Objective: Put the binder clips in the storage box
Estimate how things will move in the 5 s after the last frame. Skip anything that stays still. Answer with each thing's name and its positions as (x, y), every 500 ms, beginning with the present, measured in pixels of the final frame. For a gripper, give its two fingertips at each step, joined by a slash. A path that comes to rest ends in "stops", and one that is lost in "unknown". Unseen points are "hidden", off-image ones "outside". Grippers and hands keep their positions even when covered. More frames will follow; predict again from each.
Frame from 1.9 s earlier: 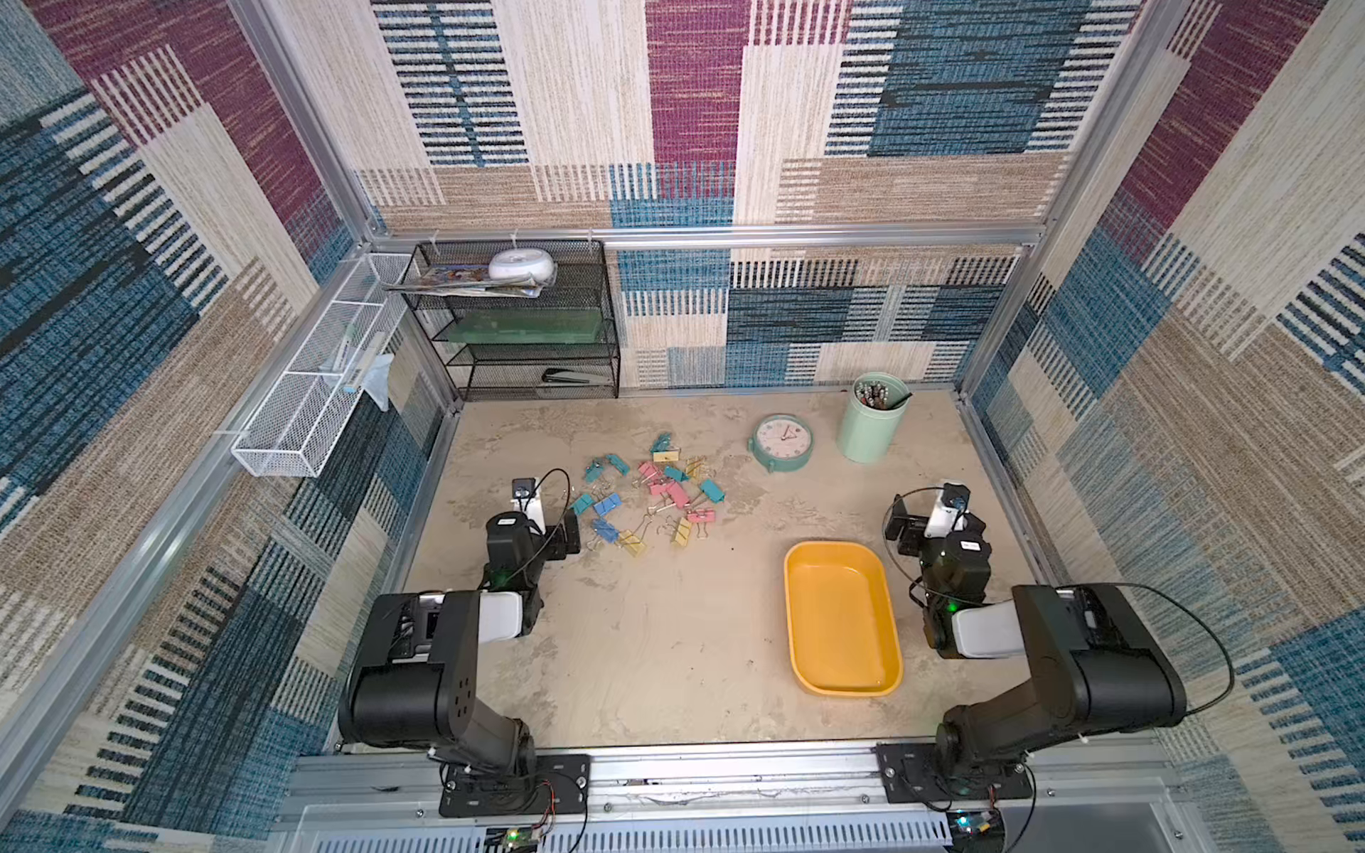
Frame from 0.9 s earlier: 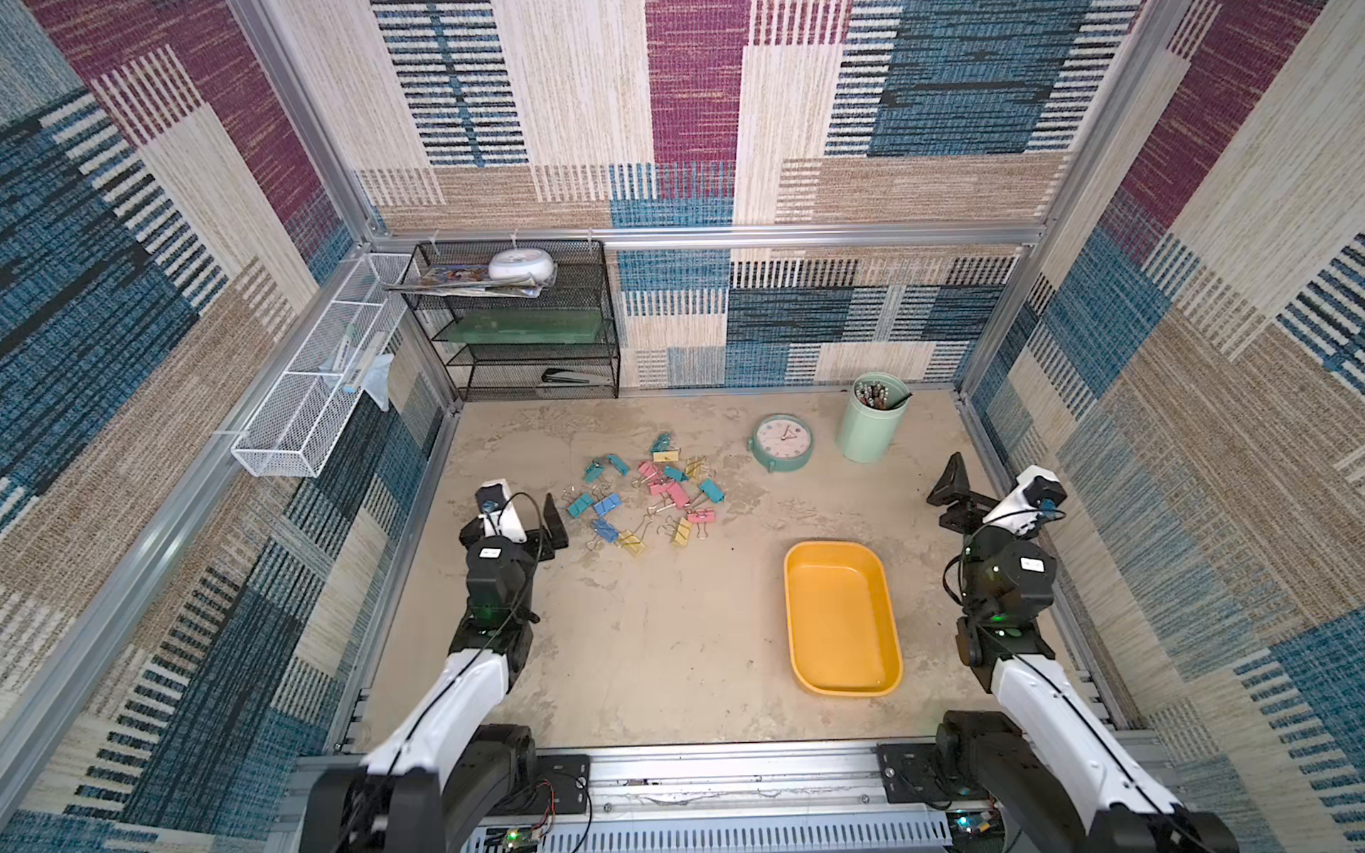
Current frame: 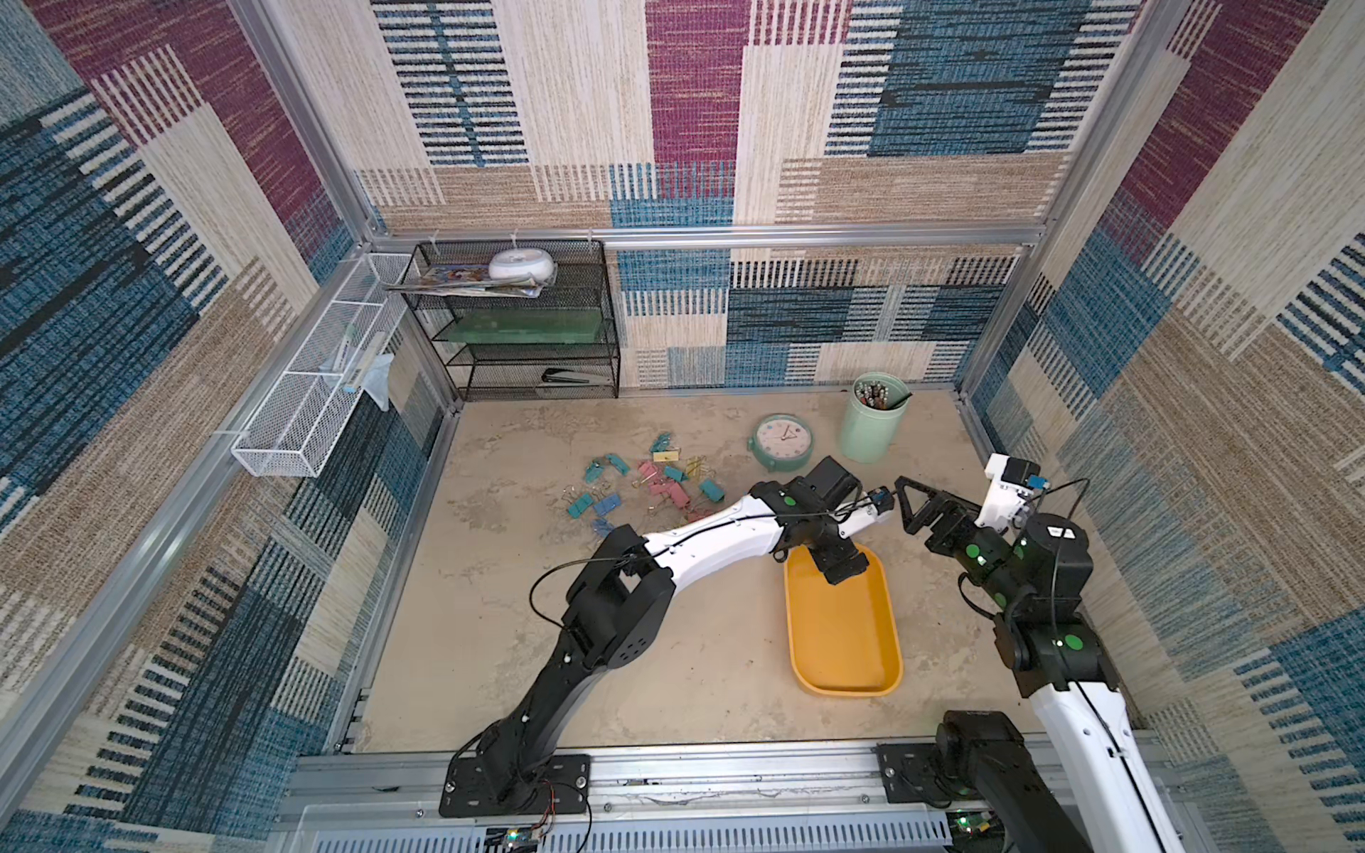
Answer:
yellow storage box: (842, 618) (868, 629) (759, 626) (723, 628) stops
pink binder clip: (702, 516) (702, 516) (702, 516) (702, 516) (703, 519) (702, 514) (719, 496) (685, 581) (665, 606) (661, 628) (663, 625)
robot's left gripper: (838, 527)/(863, 570) (825, 559)/(828, 562) (670, 604)/(675, 604) (614, 575)/(637, 571) (568, 550)/(605, 545) (575, 539)/(624, 533) (575, 539)/(623, 534) (583, 538)/(634, 534) (581, 538)/(633, 533) (579, 538)/(631, 533) (563, 542)/(610, 528)
robot's right gripper: (897, 480)/(936, 494) (896, 488)/(933, 504) (852, 495)/(886, 512) (763, 492)/(803, 507) (702, 509)/(722, 529) (697, 515)/(703, 522) (720, 493)/(722, 495) (687, 604)/(689, 603) (667, 614)/(669, 614) (662, 617)/(674, 615) (670, 514)/(689, 511)

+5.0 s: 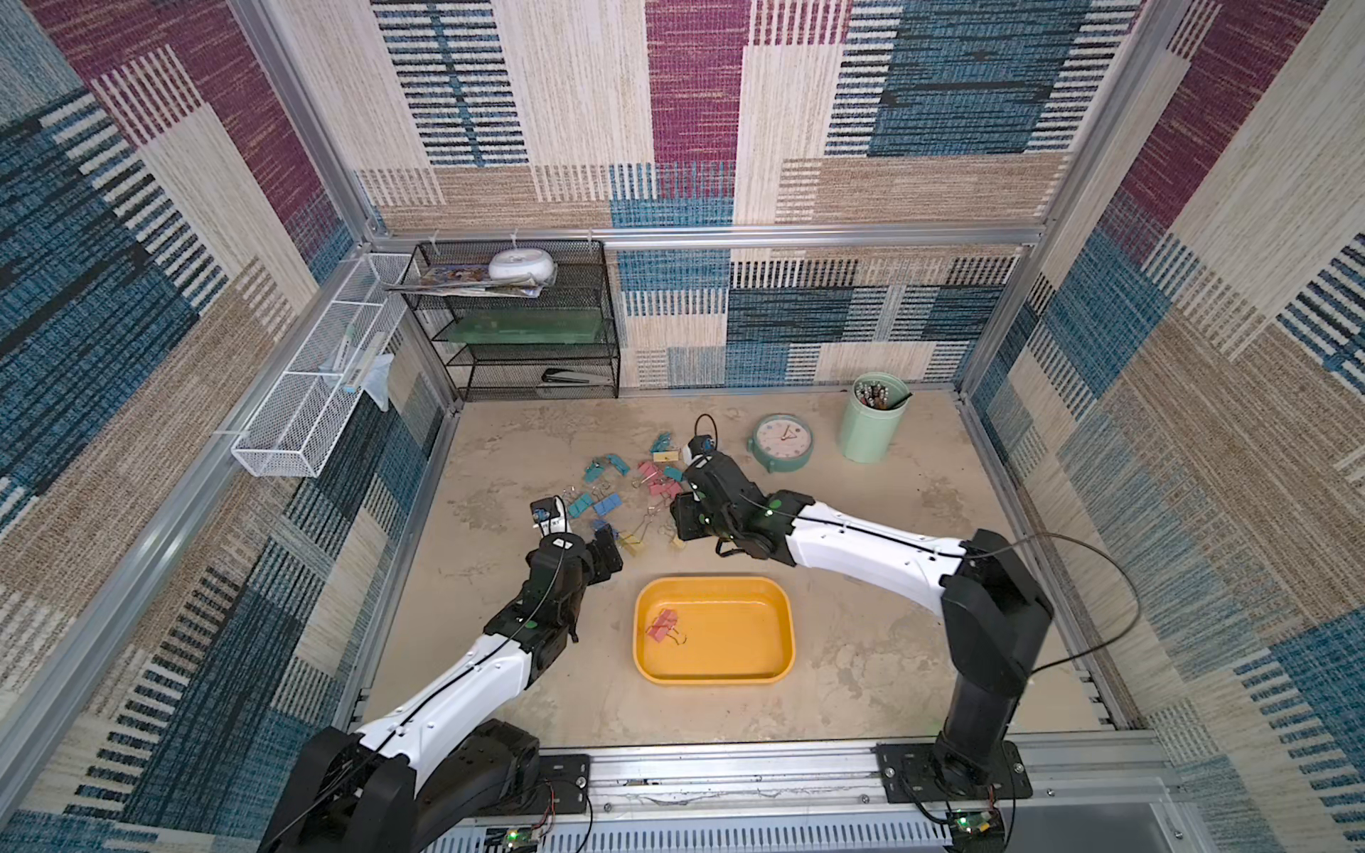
yellow binder clip: (682, 531) hidden hidden hidden (662, 605) (654, 614) stops
yellow binder clip: (631, 542) (631, 542) (631, 542) hidden hidden hidden (631, 542) (636, 541) (658, 536) (682, 563) (672, 631)
robot's right gripper: (668, 511)/(688, 508) (663, 524)/(680, 519) (686, 518)/(688, 517) (723, 543)/(725, 543) (679, 600)/(680, 600) (665, 605)/(673, 606) (677, 502)/(693, 501) (638, 512)/(653, 509) (646, 516)/(648, 515) (702, 548)/(704, 547) (689, 615)/(691, 614)

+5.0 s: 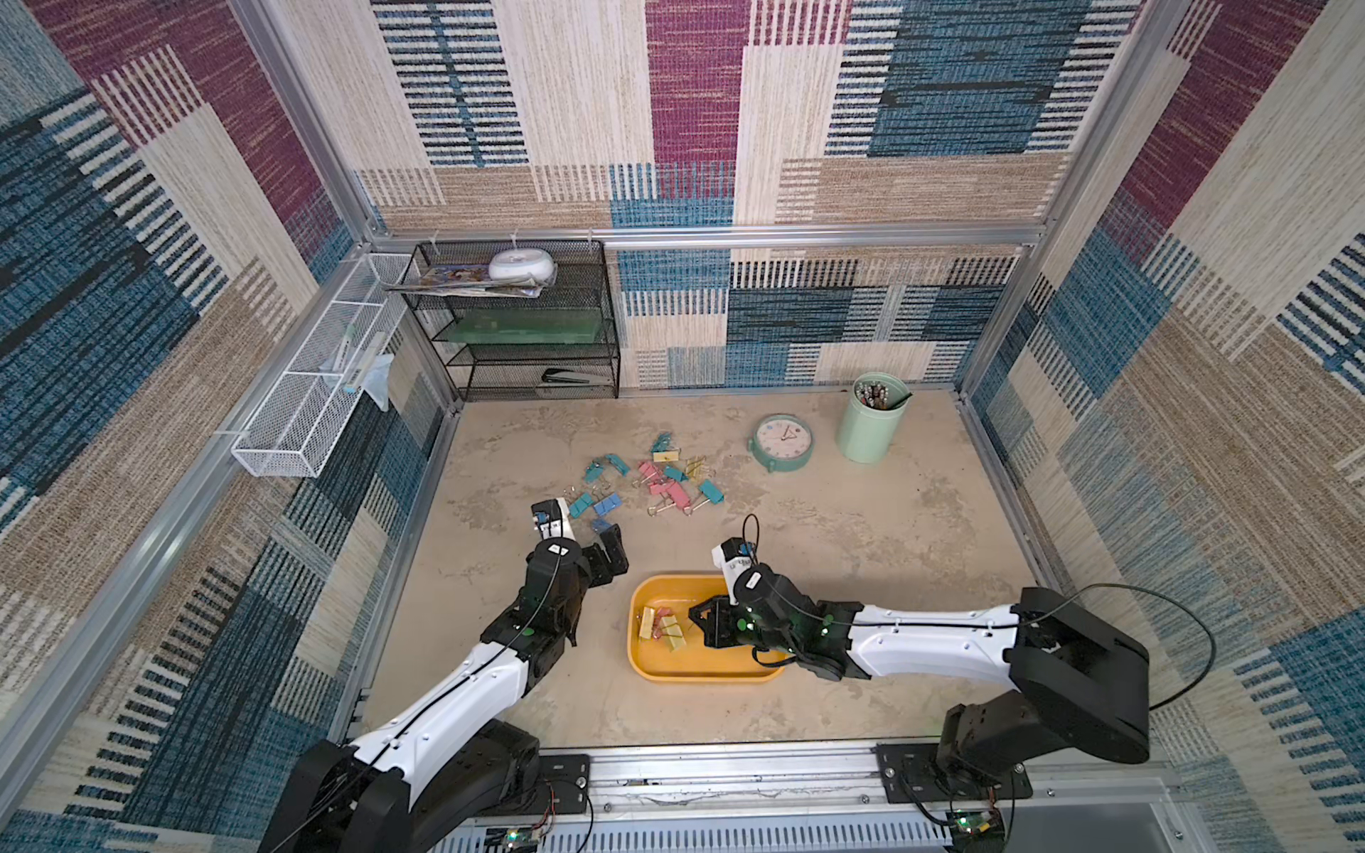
blue binder clip: (606, 529) (606, 529) hidden hidden (606, 529) hidden hidden hidden (665, 612) stops
robot's left gripper: (565, 542)/(617, 528) (564, 541)/(615, 527) (574, 532)/(610, 518) (589, 543)/(609, 527) (600, 521)/(601, 520) (627, 519)/(629, 518) (685, 581)/(688, 582) (681, 610)/(683, 611) (661, 545)/(678, 549) (558, 507)/(574, 500) (556, 495)/(577, 480)
robot's right gripper: (689, 615)/(691, 614) (674, 631)/(676, 630) (726, 560)/(765, 550) (767, 546)/(809, 530) (768, 560)/(809, 536) (767, 562)/(805, 537) (797, 543)/(841, 531) (799, 544)/(843, 533) (797, 546)/(840, 534) (786, 556)/(824, 538) (789, 554)/(828, 536)

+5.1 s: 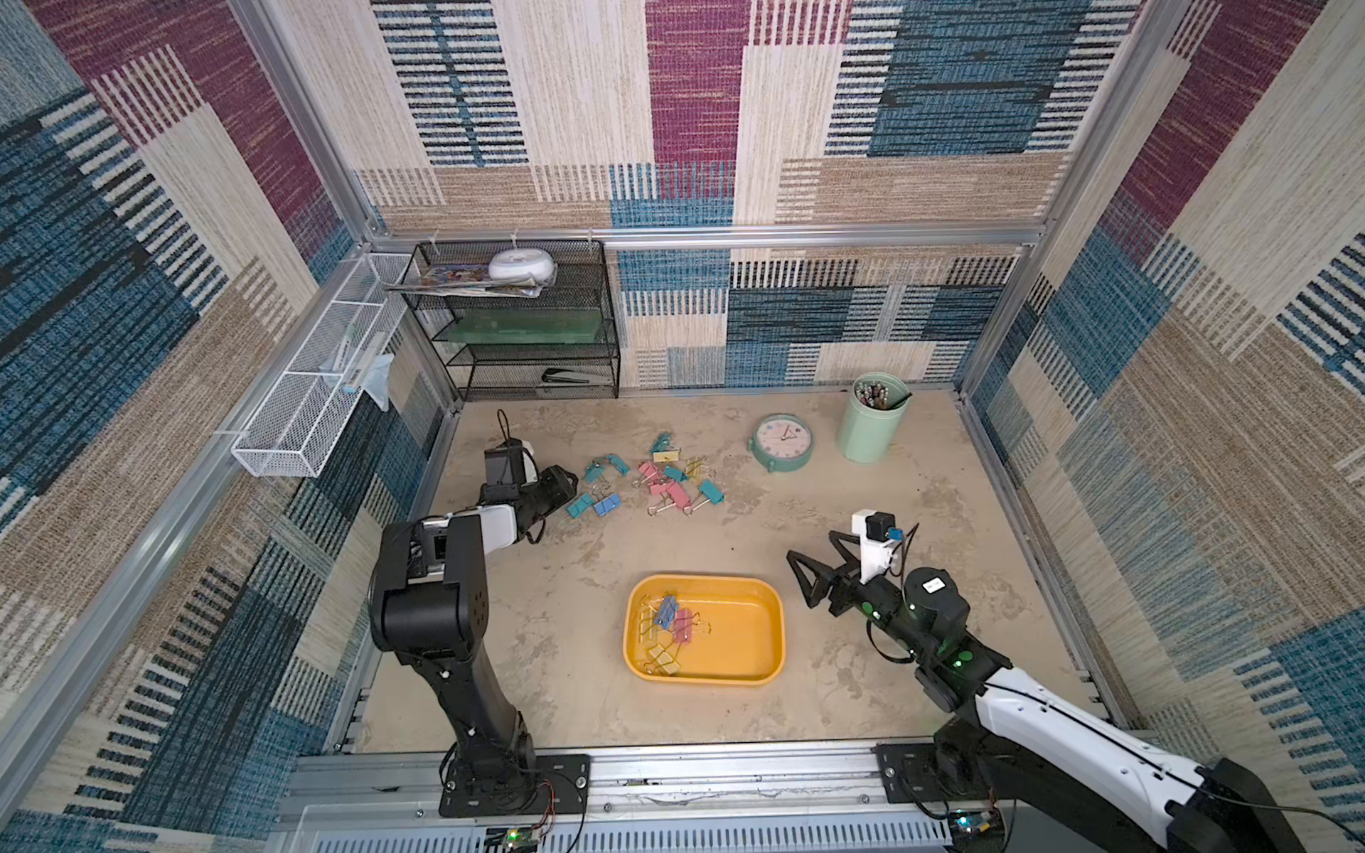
teal binder clip: (580, 503) (574, 512) hidden hidden hidden hidden (659, 638) (659, 638) (659, 638) (659, 638) hidden
blue binder clip: (608, 503) (608, 503) (608, 503) (608, 503) (608, 503) (608, 503) hidden (620, 509) (643, 519) (661, 527) hidden
robot's left gripper: (560, 491)/(577, 479) (566, 491)/(568, 490) (610, 496)/(612, 496) (672, 582)/(675, 583) (663, 618)/(665, 619) (646, 556)/(658, 558) (592, 491)/(602, 489) (594, 489)/(609, 482) (601, 500)/(603, 499) (672, 524)/(674, 525) (731, 607)/(734, 609)

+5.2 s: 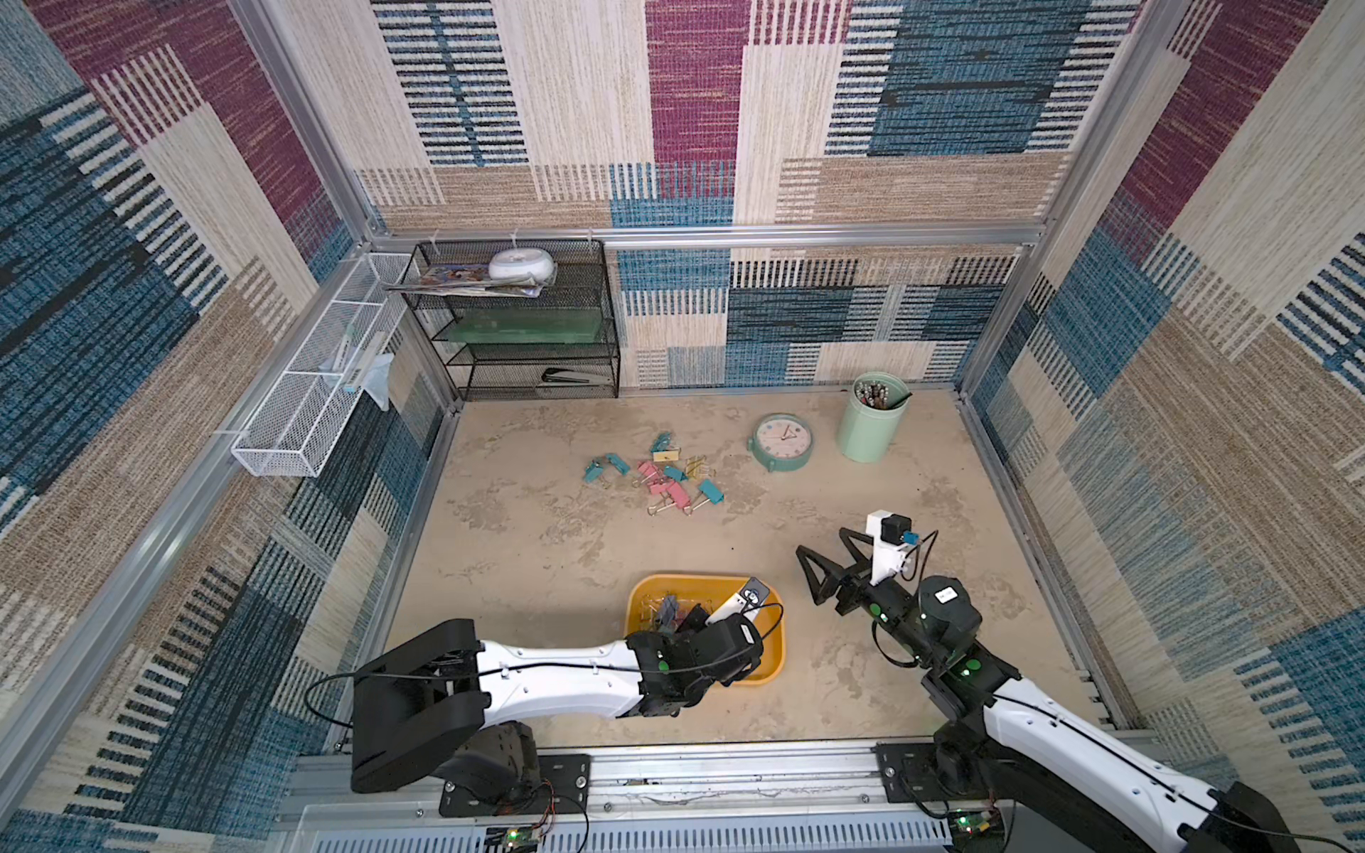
teal binder clip: (674, 473) (674, 473) hidden (674, 473) (674, 473) (668, 477) hidden hidden hidden (621, 503) (621, 503)
pink binder clip: (651, 471) (651, 471) hidden hidden (655, 484) (652, 489) (646, 505) (640, 517) stops
robot's left gripper: (732, 618)/(734, 620) (725, 591)/(740, 602) (666, 478)/(687, 479) (649, 471)/(666, 462) (631, 470)/(657, 458) (640, 470)/(653, 465) (620, 461)/(634, 458) (618, 493)/(632, 492) (583, 499)/(609, 494) (599, 471)/(625, 464) (585, 470)/(607, 461)

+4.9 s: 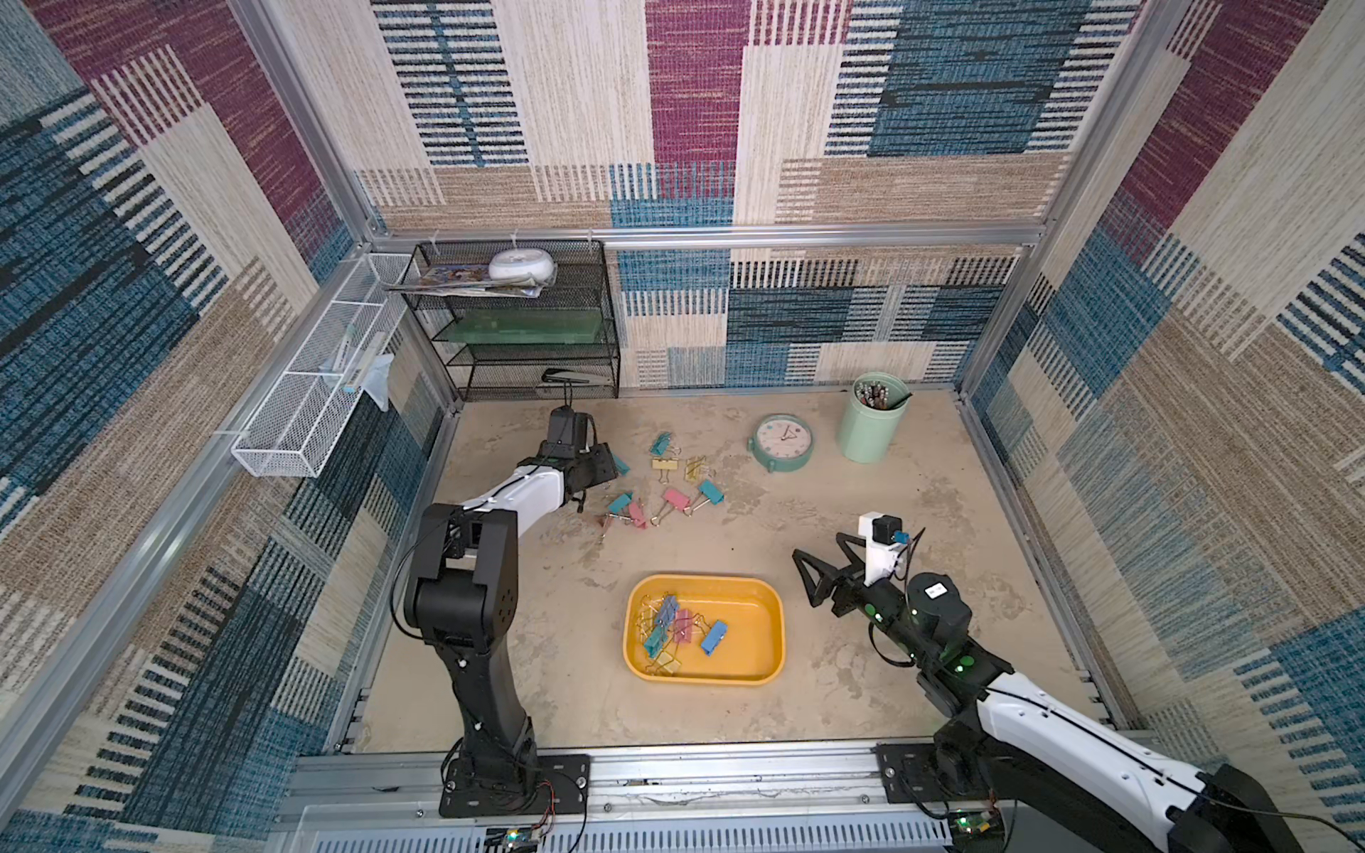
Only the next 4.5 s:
teal binder clip: (616, 463) (629, 463) (649, 465) (695, 548) hidden hidden (700, 608) stops
robot's left gripper: (583, 471)/(611, 461) (594, 459)/(596, 458) (628, 454)/(630, 453) (683, 553)/(685, 554) (685, 597)/(687, 599) (682, 571)/(697, 578) (590, 469)/(611, 466) (589, 455)/(625, 454) (592, 471)/(602, 471) (591, 466)/(602, 464)

